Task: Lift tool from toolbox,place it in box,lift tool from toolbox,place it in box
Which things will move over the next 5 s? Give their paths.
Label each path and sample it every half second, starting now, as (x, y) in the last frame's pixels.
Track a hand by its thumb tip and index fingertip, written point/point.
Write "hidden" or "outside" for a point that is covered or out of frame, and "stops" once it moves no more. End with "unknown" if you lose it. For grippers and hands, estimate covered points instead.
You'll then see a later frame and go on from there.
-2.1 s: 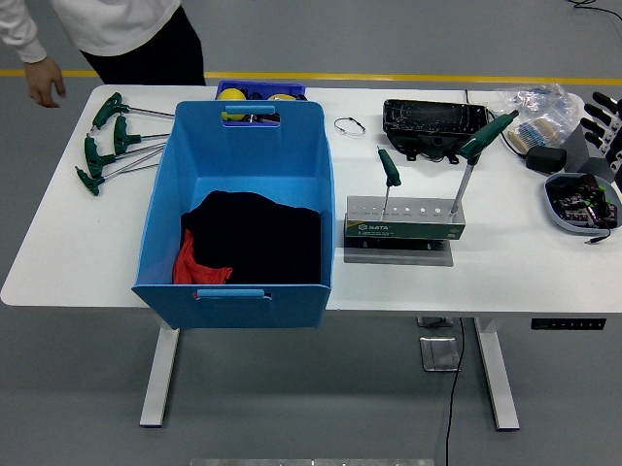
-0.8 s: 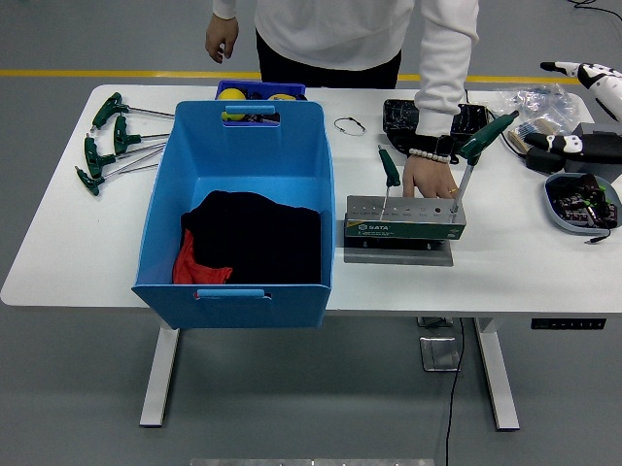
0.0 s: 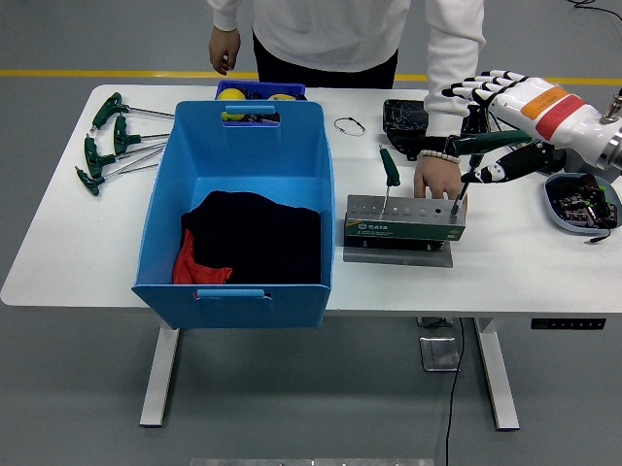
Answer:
white and black robot hand: (462, 179)/(443, 93) (466, 162)/(452, 89) (462, 164)/(465, 113) (466, 162)/(483, 124) (455, 147)/(483, 126) (453, 151)/(480, 127) (457, 169)/(484, 132) (454, 171)/(484, 134) (458, 174)/(485, 135) stops
human hand on the left: (231, 69)/(224, 75) (234, 81)/(217, 85) (229, 89)/(210, 92) stops
human hand on the right: (419, 202)/(437, 217) (416, 202)/(435, 217) (415, 202)/(434, 217) (417, 202)/(434, 217) (418, 202)/(434, 217) (419, 202)/(434, 217) (418, 202)/(434, 217) (417, 202)/(433, 217) (414, 200)/(432, 215) (406, 196)/(425, 209) (386, 193)/(401, 207)

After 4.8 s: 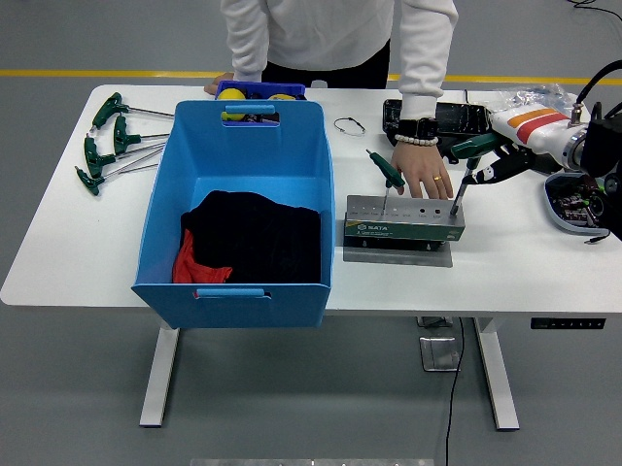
large green T-handle hex key: (473, 163) (471, 160) (473, 154) (478, 139) (480, 125) (478, 98) (440, 55) (333, 96) (286, 155) (289, 202) (317, 237)
white and black robot hand: (463, 181)/(485, 136) (458, 174)/(485, 134) (458, 165)/(488, 128) (463, 144)/(493, 111) (468, 123)/(497, 93) (466, 91)/(498, 61) (427, 43)/(463, 11) (314, 98)/(341, 47) (268, 163)/(283, 110) (259, 185)/(260, 153) (259, 190)/(255, 155)
human hand on the right: (400, 193)/(419, 206) (365, 193)/(375, 210) (358, 194)/(371, 211) (352, 197)/(369, 211) stops

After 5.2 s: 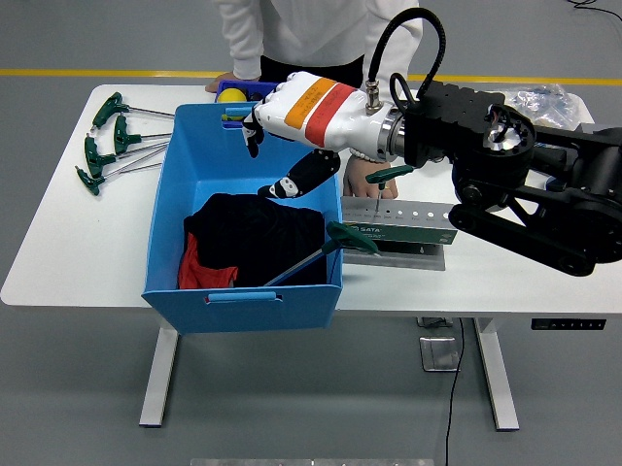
large green T-handle hex key: (328, 251) (330, 249) (331, 249) (282, 231) (267, 257) stops
white and black robot hand: (259, 192)/(254, 156) (315, 154)/(314, 116) (382, 150)/(387, 113) (441, 134)/(454, 103) (467, 125)/(472, 113) (460, 134)/(463, 126) (480, 129)/(467, 154) (484, 147)/(457, 176) (466, 157)/(440, 188) (447, 156)/(421, 190) (430, 156)/(401, 189)
human hand on the left: (229, 89)/(210, 92) (264, 113)/(260, 131) (289, 266)/(287, 280) (272, 186)/(261, 197) (255, 198)/(246, 220) (248, 29)/(256, 40) (229, 83)/(211, 85) (225, 95)/(204, 98) stops

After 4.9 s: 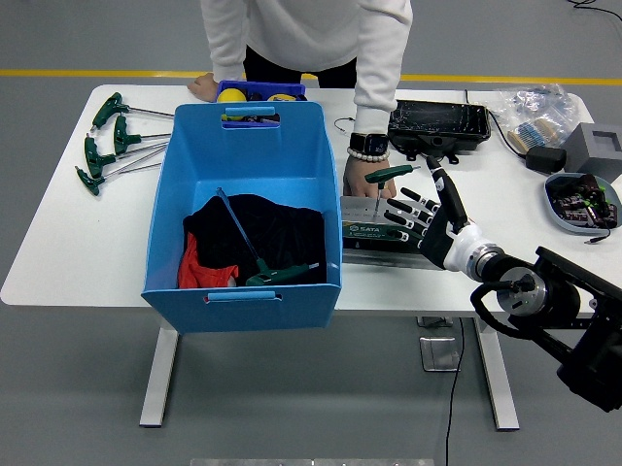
small green T-handle hex key: (385, 185) (385, 185) (385, 185) (385, 185) (385, 185) (382, 183) (383, 173) (381, 133) (348, 78) (247, 206) (202, 233)
white and black robot hand: (430, 157)/(401, 190) (426, 153)/(396, 186) (419, 151)/(389, 184) (412, 148)/(383, 182) (408, 143)/(379, 177) (403, 136)/(371, 170) (410, 125)/(370, 156) (418, 78)/(367, 109) (398, 12)/(331, 49) (238, 155)/(222, 193) (164, 215)/(187, 216)
human hand on the left: (225, 95)/(204, 98) (225, 95)/(204, 98) (225, 95)/(204, 98) (225, 95)/(204, 98) (225, 95)/(204, 98) (225, 95)/(204, 98) (225, 95)/(204, 98) (224, 93)/(202, 96) (217, 83)/(193, 87) (187, 8)/(183, 15) outside
human hand on the right: (347, 198)/(365, 212) (347, 198)/(365, 212) (347, 198)/(365, 212) (347, 198)/(366, 212) (348, 198)/(366, 212) (347, 196)/(366, 209) (359, 165)/(376, 178) (360, 56)/(366, 62) (374, 4)/(380, 14) (348, 10)/(345, 22) outside

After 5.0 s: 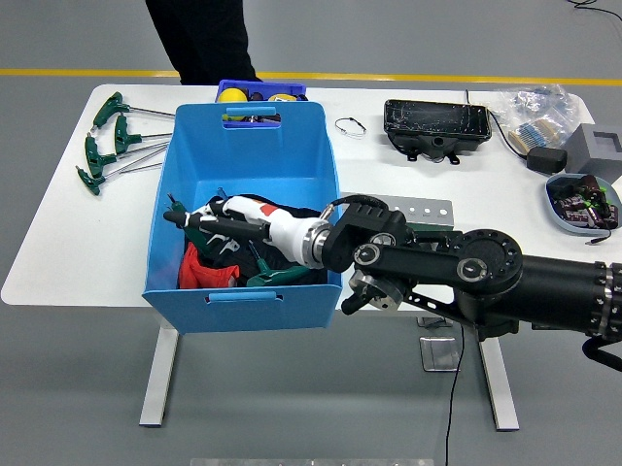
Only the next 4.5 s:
small green T-handle hex key: (202, 233) (170, 245) (179, 267) (197, 275) stops
white and black robot hand: (164, 215)/(187, 216) (176, 166)/(193, 160) (227, 149)/(238, 122) (348, 164)/(349, 110) (497, 190)/(502, 132) (545, 202)/(562, 146) (585, 194)/(603, 157) (561, 129)/(573, 100) (508, 46)/(520, 31) outside

